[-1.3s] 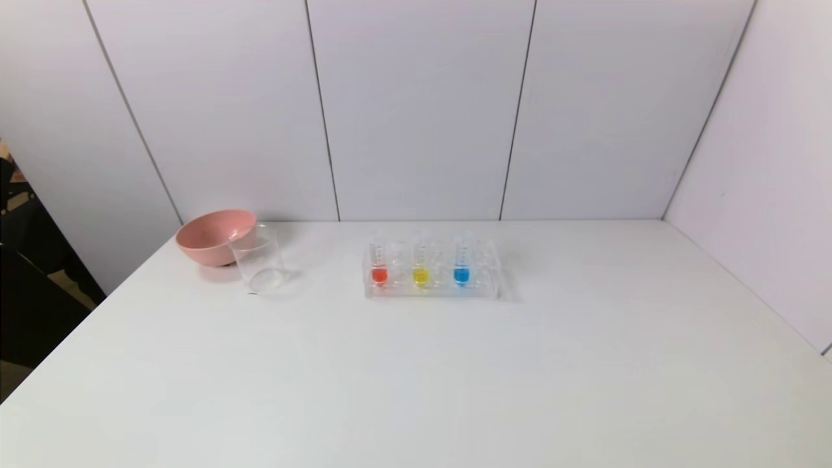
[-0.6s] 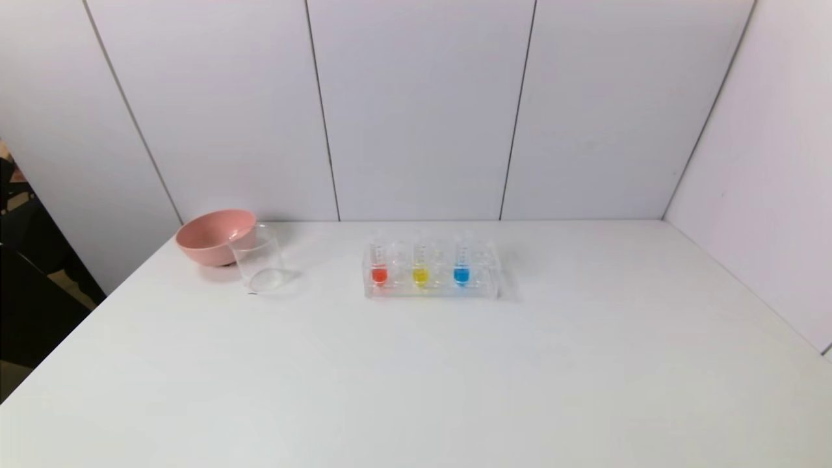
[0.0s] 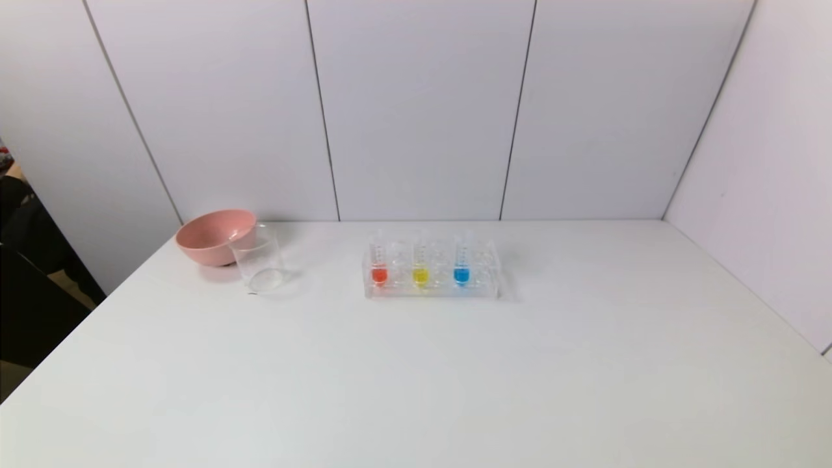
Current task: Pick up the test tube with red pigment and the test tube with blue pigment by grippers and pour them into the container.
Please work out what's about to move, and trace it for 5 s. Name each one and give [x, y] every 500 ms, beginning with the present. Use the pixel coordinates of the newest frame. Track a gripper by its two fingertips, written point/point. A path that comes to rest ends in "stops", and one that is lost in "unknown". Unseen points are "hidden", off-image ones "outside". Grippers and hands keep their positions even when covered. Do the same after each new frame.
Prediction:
robot's left gripper: outside outside outside [29, 203]/[100, 220] [158, 175]/[214, 184] [233, 178]/[281, 187] [297, 194]/[333, 209] [329, 211]/[351, 236] [345, 218]/[365, 245] [362, 227]/[381, 254] [368, 231]/[387, 257]

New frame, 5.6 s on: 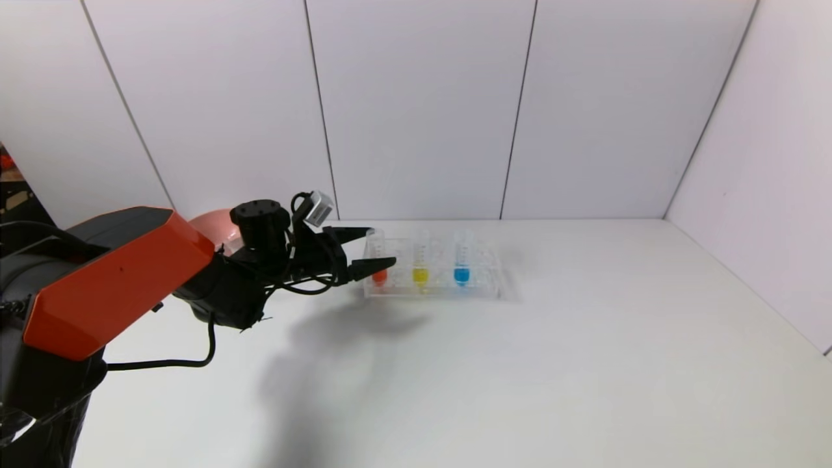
test tube with red pigment: [378, 259] [378, 259] [378, 259] [378, 256] [373, 241] [352, 217] [330, 194] [290, 183] [250, 172] [221, 172] [195, 173]
robot's left gripper: [372, 233]/[390, 258] [381, 241]/[391, 254] [384, 245]/[389, 250] [384, 239]/[388, 245] [378, 224]/[383, 229] [364, 201]/[369, 205] [327, 173]/[336, 176] [281, 155]/[293, 158] [241, 151]/[254, 153] [211, 150]/[224, 152] [186, 154]/[199, 155]

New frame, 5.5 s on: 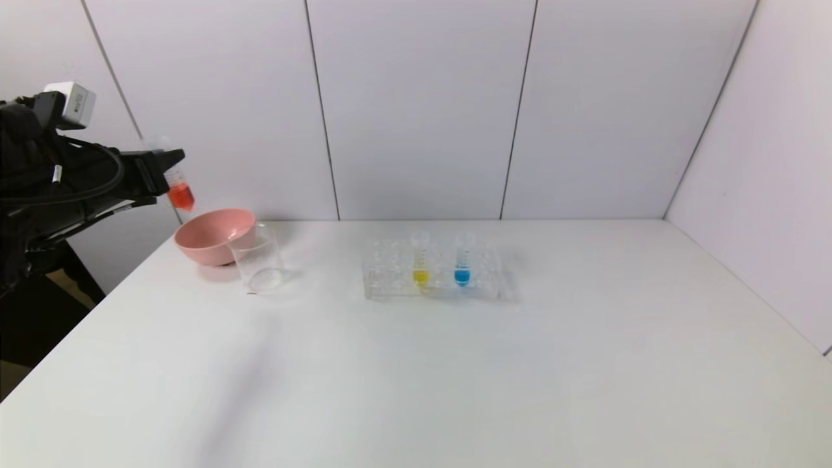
test tube with red pigment: [170, 174] [162, 178] [154, 183] [153, 187] [146, 199] [135, 216] [132, 219] [137, 215] [153, 207] [170, 201] [179, 198]
robot's left gripper: [161, 155]/[174, 155] [154, 162]/[167, 161] [147, 165]/[160, 164] [146, 168]/[159, 167] [145, 179]/[158, 181] [139, 199]/[151, 206] [138, 197]/[149, 205] [146, 195]/[154, 205] [165, 192]/[171, 203] [184, 189]/[188, 201] [195, 189]/[198, 200]

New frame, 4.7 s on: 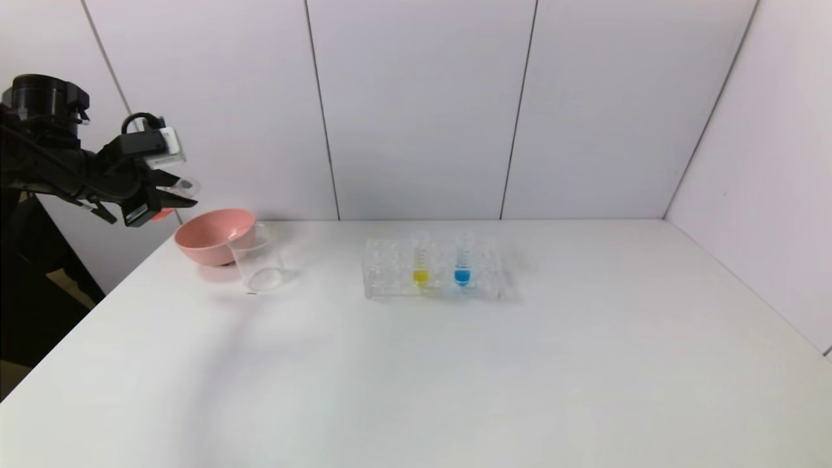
test tube with red pigment: [175, 199] [181, 198] [186, 196] [188, 195] [189, 197] [187, 200] [186, 203] [185, 207] [185, 210] [182, 214] [180, 218]
robot's left gripper: [187, 188]/[191, 199] [199, 188]/[201, 200] [200, 187]/[201, 199] [202, 190]/[202, 202] [204, 195]/[204, 207] [202, 198]/[201, 210] [201, 201]/[200, 213] [198, 210]/[197, 223] [201, 214]/[199, 226] stops

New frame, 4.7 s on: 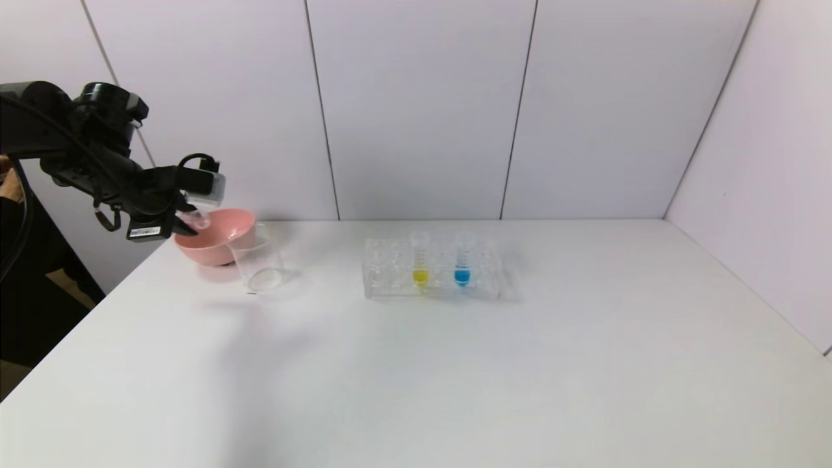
test tube with red pigment: [181, 214] [179, 221] [178, 227] [177, 229] [179, 234] [180, 236] [180, 237] [180, 237] stops
robot's left gripper: [195, 218]/[193, 230] [196, 223]/[194, 235] [193, 231]/[191, 243] [193, 230]/[191, 242] [195, 233]/[193, 245] [198, 235]/[196, 246] [199, 230]/[200, 242] [199, 229]/[200, 240] [205, 229]/[206, 240] stops

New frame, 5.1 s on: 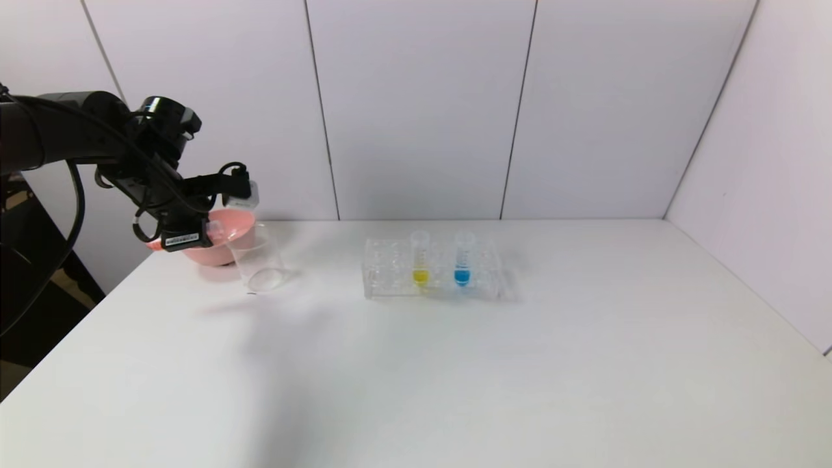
test tube with red pigment: [187, 237] [190, 236] [192, 234] [194, 233] [195, 232] [195, 230] [194, 227] [194, 224] stops

